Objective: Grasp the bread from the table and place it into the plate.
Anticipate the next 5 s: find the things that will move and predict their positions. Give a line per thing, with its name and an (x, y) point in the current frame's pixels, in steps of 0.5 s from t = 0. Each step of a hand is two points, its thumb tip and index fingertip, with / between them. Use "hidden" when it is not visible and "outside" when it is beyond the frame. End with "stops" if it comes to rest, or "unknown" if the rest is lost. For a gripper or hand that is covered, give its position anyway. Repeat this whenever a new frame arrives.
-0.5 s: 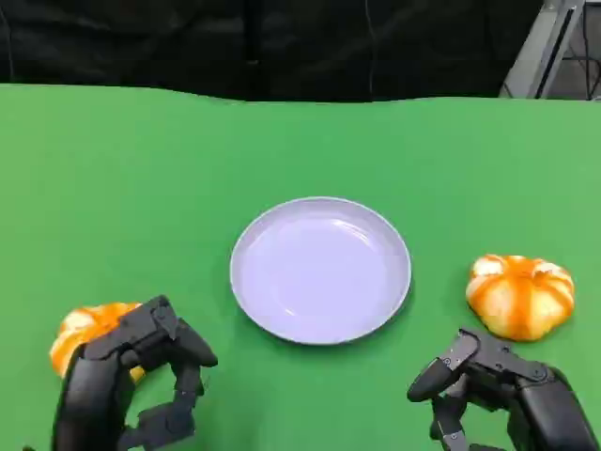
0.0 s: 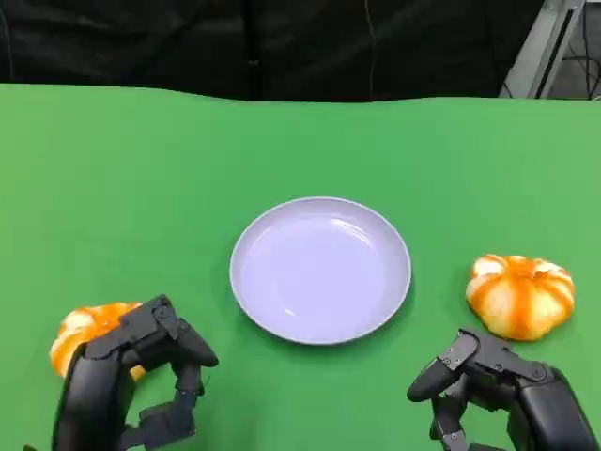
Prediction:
orange-striped bread roll: (101, 342) (107, 340) (113, 338) (117, 339) (119, 344) (138, 336) (183, 302) (253, 267) (288, 261) (294, 269) (300, 277)
left robot hand: (186, 361)/(215, 363) (178, 365)/(197, 321) (169, 369)/(179, 279) (162, 370)/(165, 265) (157, 364)/(156, 292) (171, 347)/(168, 296) (210, 315)/(210, 267) (275, 286)/(280, 236) (306, 284)/(314, 217) (306, 298)/(315, 203) (305, 311)/(316, 190)
right robot hand: (449, 392)/(410, 397) (445, 393)/(407, 398) (442, 395)/(403, 399) (439, 396)/(401, 399) (439, 396)/(401, 399) (439, 396)/(401, 399) (441, 395)/(402, 399) (440, 395)/(402, 399) stops

